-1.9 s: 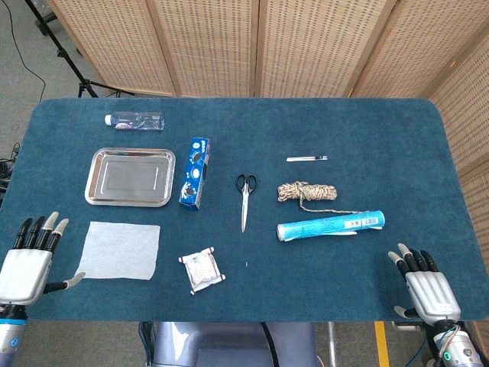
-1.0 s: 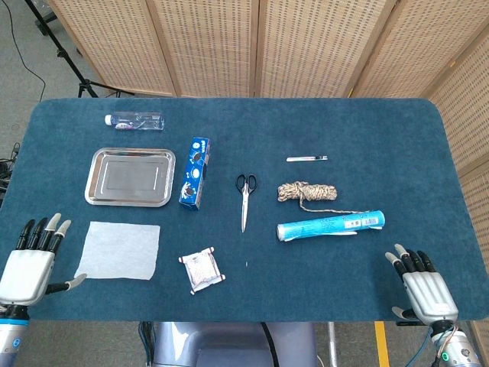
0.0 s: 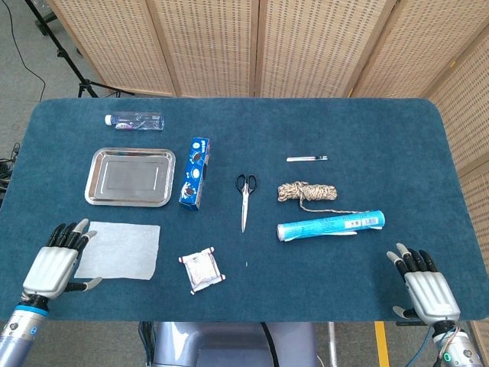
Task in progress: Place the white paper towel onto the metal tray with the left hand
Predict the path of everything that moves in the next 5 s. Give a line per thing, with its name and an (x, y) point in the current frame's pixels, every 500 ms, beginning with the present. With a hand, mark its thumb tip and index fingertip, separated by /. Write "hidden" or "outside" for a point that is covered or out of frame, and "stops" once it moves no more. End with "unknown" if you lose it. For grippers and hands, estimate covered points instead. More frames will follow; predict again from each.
white paper towel: (119, 251) (119, 251) (119, 251) (119, 251) (119, 251) (119, 251) (119, 250) (118, 250) (118, 249) (112, 245) (108, 239)
left robot hand: (101, 278)/(96, 232) (112, 282)/(113, 242) (119, 281)/(121, 258) (123, 282)/(126, 264) (124, 283)/(128, 267) (123, 280)/(128, 268) (121, 277)/(127, 267) (119, 274)/(125, 268) (118, 270)/(122, 264) (109, 259)/(114, 255) (104, 248)/(109, 244)

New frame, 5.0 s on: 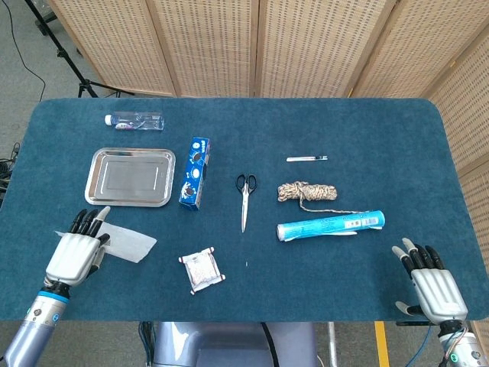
white paper towel: (108, 239) (94, 229) (85, 210) (84, 190) (90, 177) (95, 168) (106, 162) (118, 167) (126, 180) stops
left robot hand: (104, 248)/(109, 244) (91, 225)/(95, 220) (81, 204)/(85, 198) (82, 184)/(85, 177) (86, 168)/(89, 161) (91, 156)/(94, 148) (98, 149)/(102, 141) (116, 164)/(120, 158) (121, 183)/(125, 177) stops

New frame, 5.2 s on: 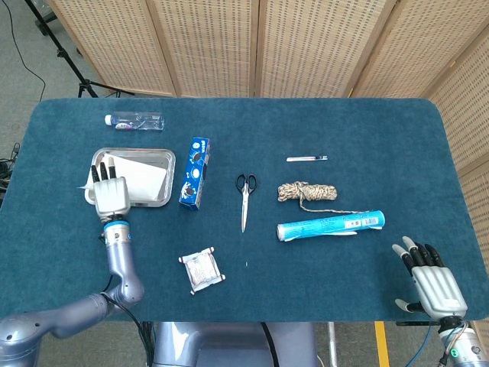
left robot hand: (121, 185)/(124, 180) (124, 184)/(127, 178) (131, 183)/(134, 178) (133, 184)/(136, 178) (138, 192)/(139, 177) (143, 192)/(144, 174) (144, 191)/(147, 177) (144, 202)/(146, 186) (146, 205)/(147, 188) (149, 204)/(149, 189) (153, 204)/(152, 188)

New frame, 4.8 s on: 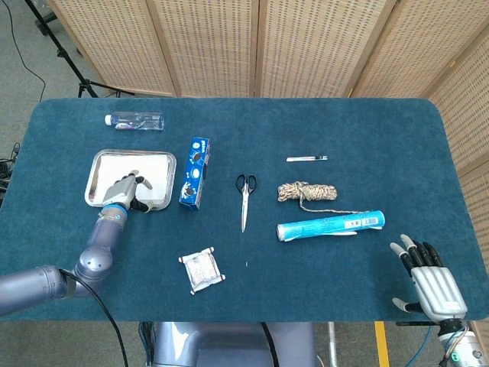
left robot hand: (151, 203)/(151, 188) (155, 205)/(153, 189) (155, 206)/(153, 189) (161, 214)/(159, 197) (164, 213)/(162, 195) (161, 212)/(160, 193) (143, 214)/(141, 194) (129, 210)/(127, 191) (125, 210)/(122, 191) stops

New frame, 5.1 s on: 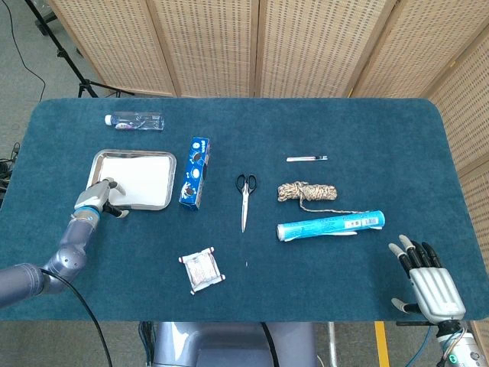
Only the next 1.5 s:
left robot hand: (128, 212)/(125, 193) (129, 209)/(126, 191) (136, 200)/(131, 177) (137, 216)/(133, 174)

